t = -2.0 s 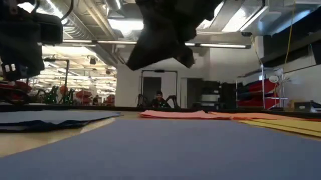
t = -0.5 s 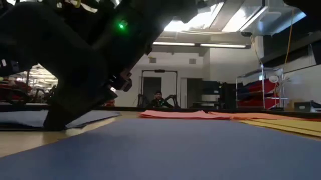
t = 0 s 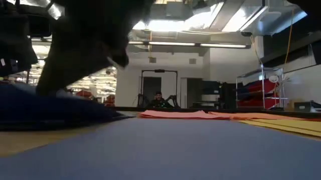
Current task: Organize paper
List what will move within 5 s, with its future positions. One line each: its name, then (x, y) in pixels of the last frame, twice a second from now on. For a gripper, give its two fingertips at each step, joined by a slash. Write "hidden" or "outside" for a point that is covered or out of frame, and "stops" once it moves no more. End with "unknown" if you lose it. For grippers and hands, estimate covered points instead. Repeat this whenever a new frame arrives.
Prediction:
blue paper sheet: (50, 104) (80, 85) (191, 114) (149, 140) (155, 142) (166, 146) stops
left gripper: (30, 67)/(36, 62) (30, 67)/(36, 62) (30, 67)/(37, 62) (30, 67)/(37, 62) (33, 62)/(38, 58) (42, 54)/(45, 52) (55, 53)/(58, 51) (74, 50)/(77, 48) (98, 55)/(101, 53) (117, 87)/(121, 84) (104, 102)/(108, 101)
right gripper: (38, 93)/(48, 95) (153, 68)/(164, 69) outside outside outside outside (111, 80)/(115, 80) (131, 93)/(135, 93) (184, 91)/(188, 92) (230, 100)/(234, 101) (225, 106)/(230, 107)

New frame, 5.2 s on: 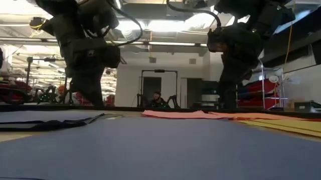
blue paper sheet: (166, 146) (166, 146) (166, 146) (170, 145) (169, 145) (160, 143) (154, 141) stops
blue paper sheet: hidden hidden hidden (172, 148) (171, 148) (163, 146) (157, 145) stops
left gripper: (99, 109)/(103, 107) (100, 111)/(103, 110) (101, 118)/(105, 117) (108, 120)/(113, 119) (107, 119)/(111, 118) (99, 118)/(103, 118) (96, 118)/(100, 118) (97, 118)/(101, 118) (97, 118)/(101, 118) (97, 118)/(101, 118) (100, 114)/(104, 113)
right gripper: (224, 109)/(229, 109) (209, 92)/(213, 93) (204, 106)/(208, 107) (200, 104)/(204, 106) (185, 96)/(189, 98) (196, 105)/(200, 106) (208, 115)/(213, 116) (211, 120)/(216, 121) (207, 120)/(212, 120) (208, 119)/(213, 120) (210, 115)/(215, 115)

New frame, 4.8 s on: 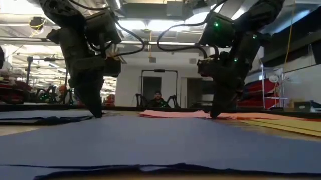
left gripper: (97, 118)/(101, 118) (106, 108)/(109, 107) (104, 91)/(108, 91) (21, 89)/(25, 87) (0, 114)/(2, 113) (0, 129)/(0, 128) (0, 136)/(1, 135) (0, 143)/(5, 142) (0, 143)/(4, 142) (4, 143)/(10, 142) (15, 142)/(22, 142)
right gripper: (211, 118)/(215, 118) (210, 110)/(214, 111) (203, 91)/(207, 93) (235, 78)/(240, 80) (263, 98)/(268, 99) (302, 116)/(308, 117) (304, 131)/(315, 133) (308, 141)/(319, 143) (320, 142)/(320, 144) (320, 142)/(320, 143) (320, 139)/(320, 140)

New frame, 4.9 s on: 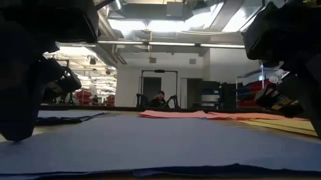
blue paper sheet: (160, 143) (161, 141) (161, 142) (161, 142) (161, 142) (161, 142) (161, 143) (165, 146) stops
left gripper: (13, 141)/(19, 141) (23, 145)/(33, 144) (41, 128)/(51, 127) (89, 93)/(95, 91) (93, 80)/(98, 78) (92, 71)/(97, 69) (89, 68)/(95, 66) (89, 68)/(94, 66) (86, 70)/(91, 68) (85, 71)/(90, 69) (69, 73)/(75, 71)
right gripper: (320, 140)/(320, 141) (318, 134)/(320, 136) (320, 136)/(320, 137) (308, 121)/(313, 122) (229, 101)/(234, 103) (181, 117)/(186, 120) (180, 122)/(185, 125) (190, 124)/(195, 127) (193, 125)/(198, 128) (190, 125)/(195, 128) (195, 123)/(199, 127)

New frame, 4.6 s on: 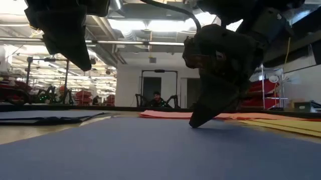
blue paper sheet: (164, 147) (167, 147) (170, 147) stops
blue paper sheet: (44, 115) (44, 115) (44, 115) (44, 115) (44, 116) (43, 114) (40, 109) (58, 81) (86, 82) (121, 104) (156, 127)
left gripper: (85, 71)/(90, 69) (65, 73)/(71, 72) (46, 76)/(52, 74) (40, 93)/(48, 90) (38, 113)/(48, 109) (35, 117)/(45, 113) (31, 98)/(38, 97) (61, 36)/(67, 35) (119, 16)/(125, 14) (197, 24)/(202, 21) (274, 31)/(279, 28)
right gripper: (190, 125)/(194, 128) (196, 123)/(200, 126) (202, 121)/(206, 124) (200, 110)/(204, 113) (195, 97)/(199, 100) (192, 89)/(196, 92) (192, 89)/(195, 91) (205, 73)/(209, 75) (225, 67)/(229, 69) (250, 67)/(254, 69) (274, 67)/(278, 69)

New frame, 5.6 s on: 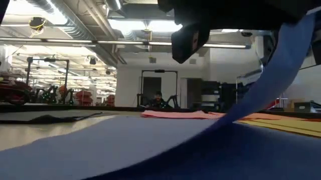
blue paper sheet: (168, 132) (173, 129) (178, 131) (176, 137) (171, 147) stops
left gripper: (296, 21)/(301, 17) (306, 5)/(311, 3) (307, 7)/(312, 6) (294, 27)/(299, 23) (280, 51)/(283, 45) (178, 57)/(186, 51) (112, 54)/(119, 49) (55, 68)/(59, 66) (90, 84)/(94, 83) (125, 99)/(129, 97) (122, 113)/(126, 112)
right gripper: (271, 69)/(275, 71) (269, 69)/(273, 71) (268, 69)/(272, 71) (266, 70)/(270, 72) (265, 71)/(269, 73) (259, 67)/(263, 69) (258, 69)/(262, 71) (240, 62)/(244, 65) (218, 52)/(221, 55) (211, 49)/(214, 52) (212, 52)/(215, 55)

